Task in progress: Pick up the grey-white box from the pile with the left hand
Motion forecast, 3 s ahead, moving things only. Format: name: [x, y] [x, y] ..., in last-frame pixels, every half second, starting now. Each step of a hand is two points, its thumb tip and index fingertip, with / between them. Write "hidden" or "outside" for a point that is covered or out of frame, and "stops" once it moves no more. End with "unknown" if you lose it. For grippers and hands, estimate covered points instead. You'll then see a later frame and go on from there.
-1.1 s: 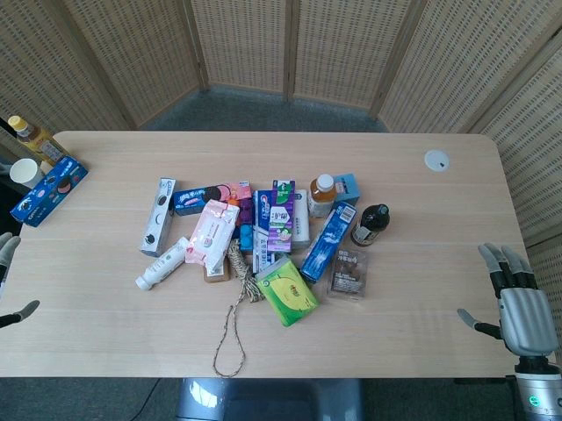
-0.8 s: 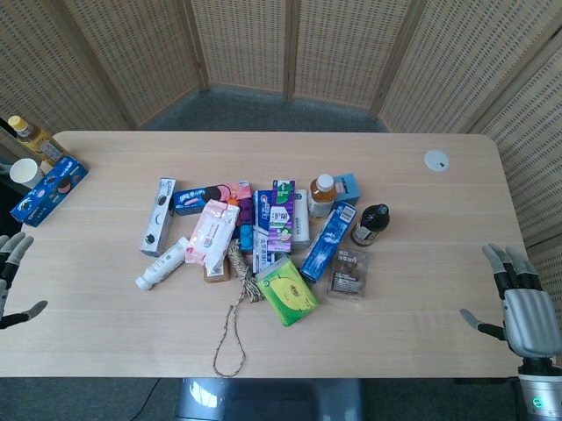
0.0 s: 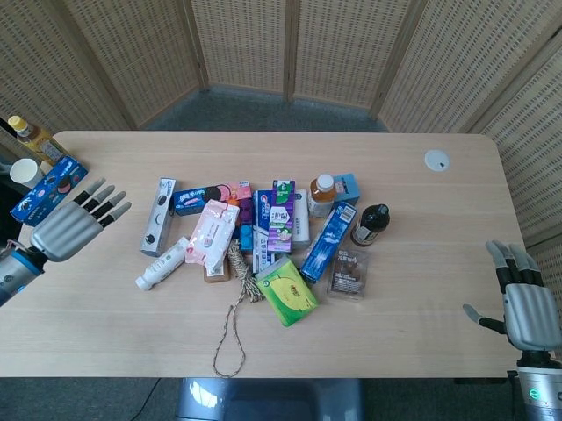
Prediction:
left robot hand: [109, 225]/[130, 204] [151, 239]/[163, 218] [160, 250]/[179, 228] [155, 248]/[182, 233] [149, 234]/[167, 230] [145, 222]/[168, 226] [136, 213]/[158, 216]

